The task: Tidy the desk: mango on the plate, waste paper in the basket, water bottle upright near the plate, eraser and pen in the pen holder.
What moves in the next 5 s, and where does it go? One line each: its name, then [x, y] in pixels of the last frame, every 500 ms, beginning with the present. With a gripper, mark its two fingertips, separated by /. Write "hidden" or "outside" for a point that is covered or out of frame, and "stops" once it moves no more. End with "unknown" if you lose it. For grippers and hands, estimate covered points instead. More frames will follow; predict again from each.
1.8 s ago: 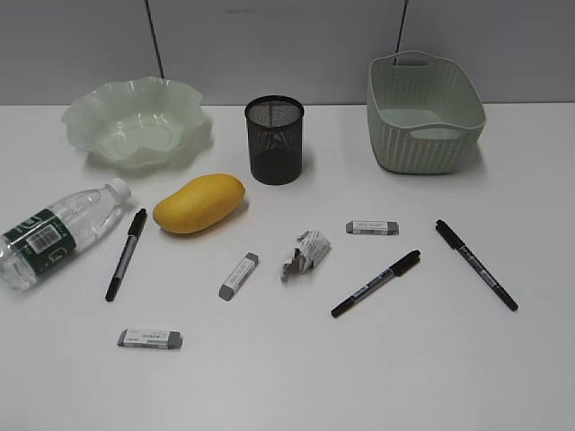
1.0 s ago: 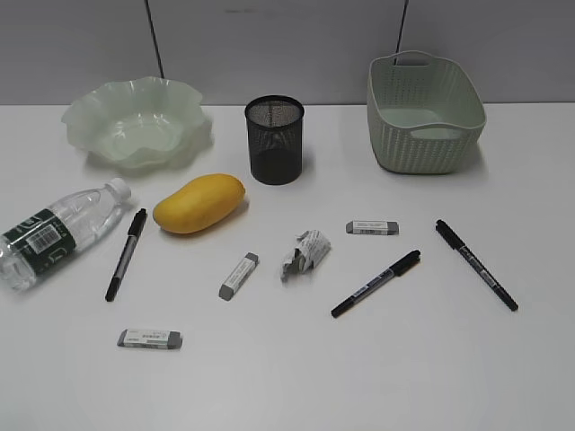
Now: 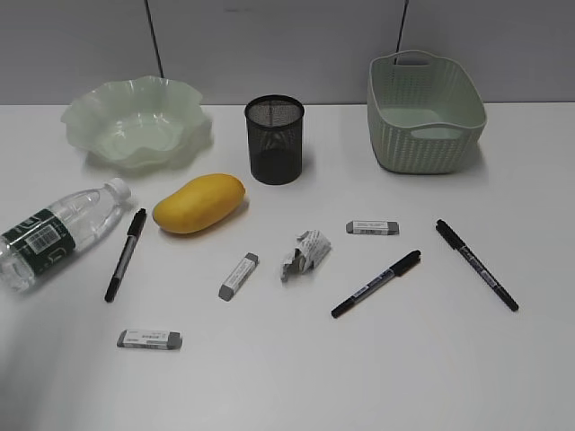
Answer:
yellow mango: [199, 204] [199, 204] [199, 204] [199, 204] [198, 203] [196, 193] [174, 113] [147, 68] [141, 108] [149, 127] [149, 127]
robot's left gripper: outside [54, 117]/[107, 131] [142, 148]/[182, 168] [164, 181]/[197, 204] [175, 194]/[206, 217] [177, 206]/[203, 226] [170, 111]/[201, 129] [104, 70]/[139, 82] [122, 119]/[155, 130] [117, 113]/[156, 126] [82, 75]/[123, 86]

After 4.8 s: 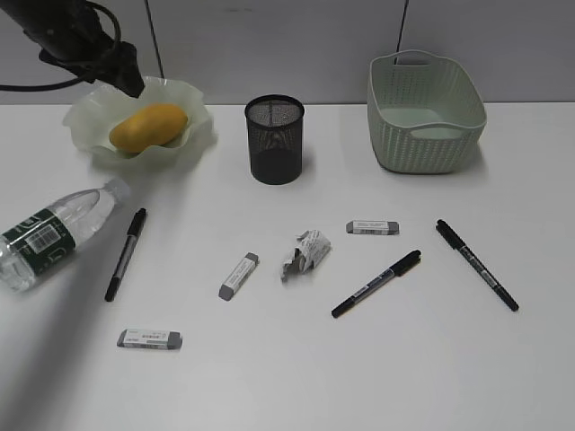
robot's left gripper: [97, 77]/[138, 90] [54, 72]/[98, 74] outside/[14, 126] outside outside stops
robot's right gripper: outside outside outside outside outside outside outside [484, 190]/[535, 192] [326, 209]/[375, 216] [288, 230]/[337, 239] [291, 240]/[316, 245]

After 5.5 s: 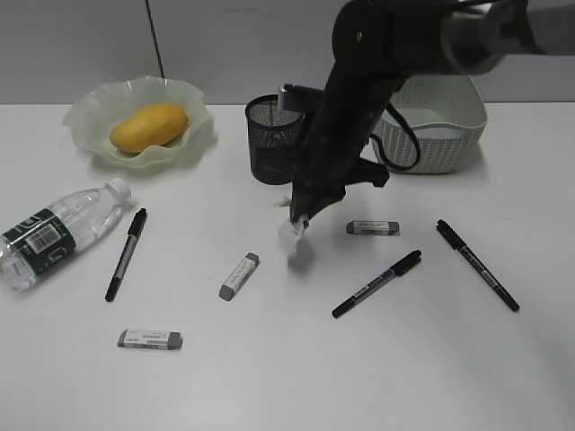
crumpled waste paper: [293, 226] [348, 125] [429, 57] [436, 70] [429, 137] stops
robot's right gripper: [295, 219]/[301, 220] [346, 105]/[352, 105] [451, 38]/[457, 38] [430, 46]/[459, 48] [433, 48]/[478, 48] [452, 39]/[501, 35] [457, 4]/outside outside outside stops

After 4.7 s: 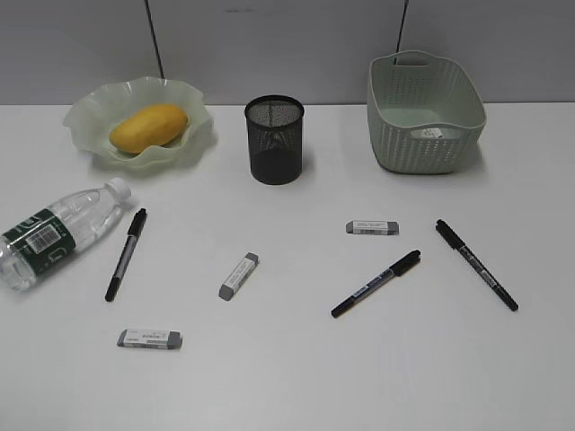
clear water bottle with green label: [60, 233] [60, 233] [60, 233] [60, 233] [60, 233] [60, 233] [59, 236] [53, 216] [36, 174] [13, 128] [12, 132]
robot's left gripper: outside outside outside [10, 142]/[56, 156] [45, 173]/[85, 193] [59, 198]/[91, 221] [65, 215]/[91, 235] [54, 217]/[81, 233] [44, 127]/[81, 133] outside/[33, 110] outside/[6, 96]

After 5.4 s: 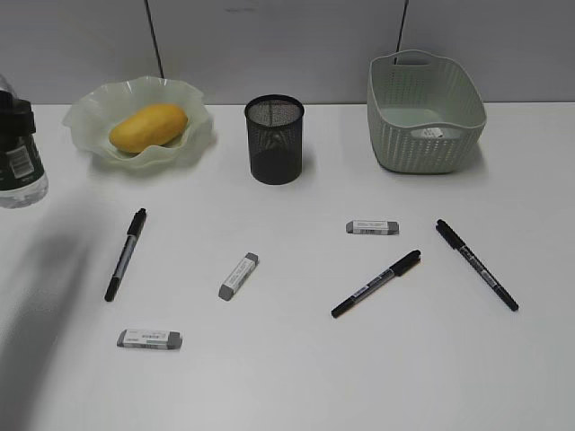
clear water bottle with green label: [13, 140] [32, 148] [51, 156] [58, 159] stops
robot's left gripper: outside/[21, 106] [11, 130]/[55, 127] [29, 144]/[71, 143] [33, 139]/[85, 141] [16, 172]/[70, 174] outside/[47, 196] outside outside outside stops

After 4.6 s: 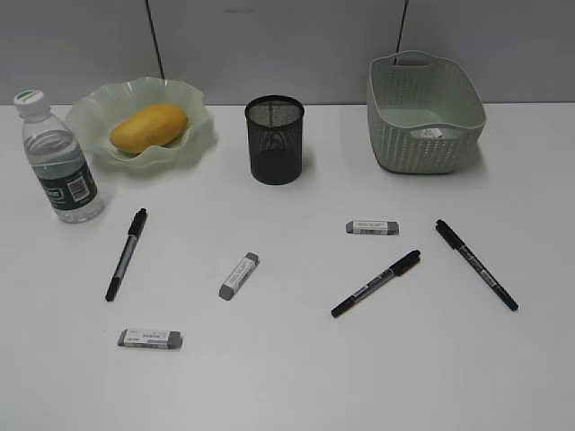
black marker pen: [476, 265] [476, 265] [476, 265] [476, 265] [476, 265] [476, 265] [476, 265] [476, 265] [471, 254] [436, 182] [378, 94]
robot's right gripper: outside outside outside [554, 266]/outside [472, 228]/[512, 211] [453, 227]/[488, 213] [444, 238]/[474, 228] [443, 241]/[462, 234] [448, 239]/[457, 236] [437, 191]/[447, 188] [353, 44]/[364, 42]

